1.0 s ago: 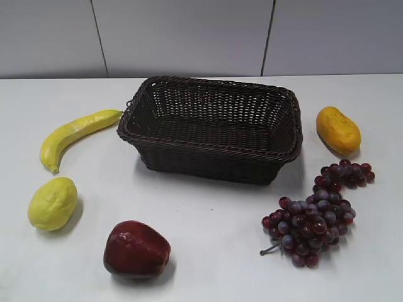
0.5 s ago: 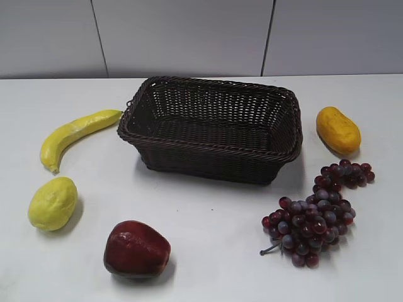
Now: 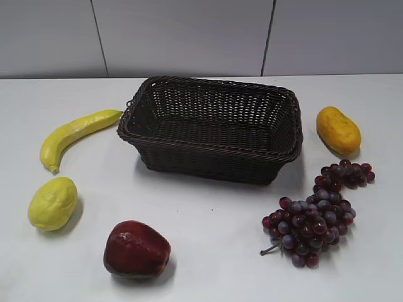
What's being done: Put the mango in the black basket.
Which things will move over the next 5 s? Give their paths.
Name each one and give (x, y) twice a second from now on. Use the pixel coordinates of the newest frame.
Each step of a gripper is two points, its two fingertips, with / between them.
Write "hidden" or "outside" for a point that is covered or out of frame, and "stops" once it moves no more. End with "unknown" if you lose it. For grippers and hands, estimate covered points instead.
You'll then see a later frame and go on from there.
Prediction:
orange-yellow mango: (339, 130) (339, 130) (339, 130) (339, 130) (338, 131) (341, 127) (320, 96) (253, 74) (236, 116) (234, 130) (234, 131)
robot's right gripper: outside outside (375, 85)/outside (341, 96)/(378, 89) (325, 135)/(358, 129) (324, 138)/(353, 133) (330, 65)/(363, 62) (241, 67)/(271, 57) (225, 134)/(249, 121) (227, 117)/(254, 101) outside

